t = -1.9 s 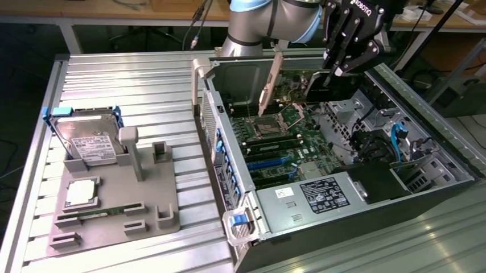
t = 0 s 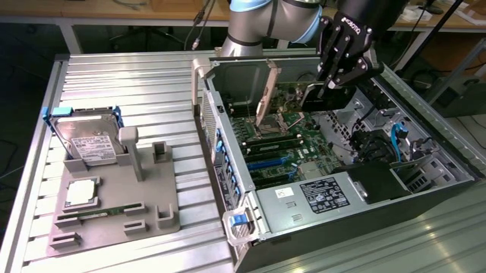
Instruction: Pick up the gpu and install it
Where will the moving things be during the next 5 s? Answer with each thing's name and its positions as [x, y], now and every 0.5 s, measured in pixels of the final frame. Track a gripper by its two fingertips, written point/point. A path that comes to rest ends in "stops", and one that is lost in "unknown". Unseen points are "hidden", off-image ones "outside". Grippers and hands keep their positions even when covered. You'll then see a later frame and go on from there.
graphics card with metal bracket: [305, 98] [304, 100] [303, 102] [302, 104] [299, 109] [295, 116] [292, 123] [290, 126] [288, 128] [287, 130] [285, 133]
gripper: [318, 88]/[323, 95] [317, 90]/[321, 97] [317, 90]/[321, 98] [317, 91]/[321, 98] [309, 105]/[313, 112] [305, 111]/[308, 118] [303, 113]/[307, 120] [303, 113]/[307, 120] [303, 113]/[307, 120] [302, 116]/[305, 123] [298, 121]/[301, 128]

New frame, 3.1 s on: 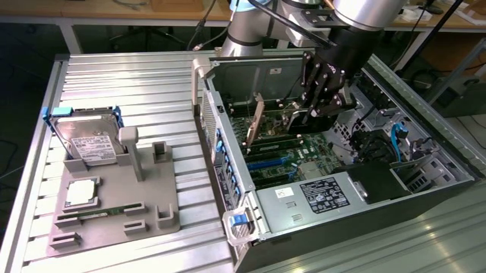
graphics card with metal bracket: [291, 124] [289, 127] [288, 129] [286, 131] [285, 133] [282, 136] [280, 139] [279, 141] [279, 143] stops
gripper: [303, 113]/[307, 120] [303, 113]/[307, 120] [303, 113]/[307, 120] [301, 117]/[305, 124] [297, 122]/[300, 129] [292, 126]/[295, 133] [290, 129]/[293, 136] [288, 133]/[291, 140] stops

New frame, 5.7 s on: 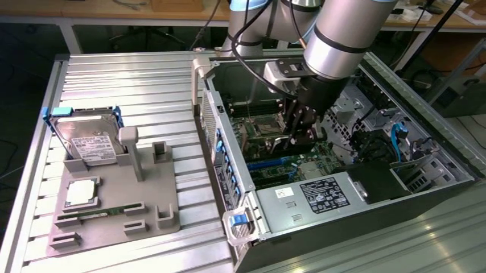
graphics card with metal bracket: [276, 147] [276, 148] [276, 149] [276, 149] [275, 151] [274, 153] [272, 154] [270, 155] [267, 155] stops
gripper: [285, 139]/[288, 146] [284, 140]/[287, 147] [284, 140]/[287, 147] [284, 140]/[287, 147] [283, 143]/[286, 149] [282, 144]/[285, 151] [279, 145]/[282, 152] [278, 146]/[281, 153] [275, 146]/[278, 153] stops

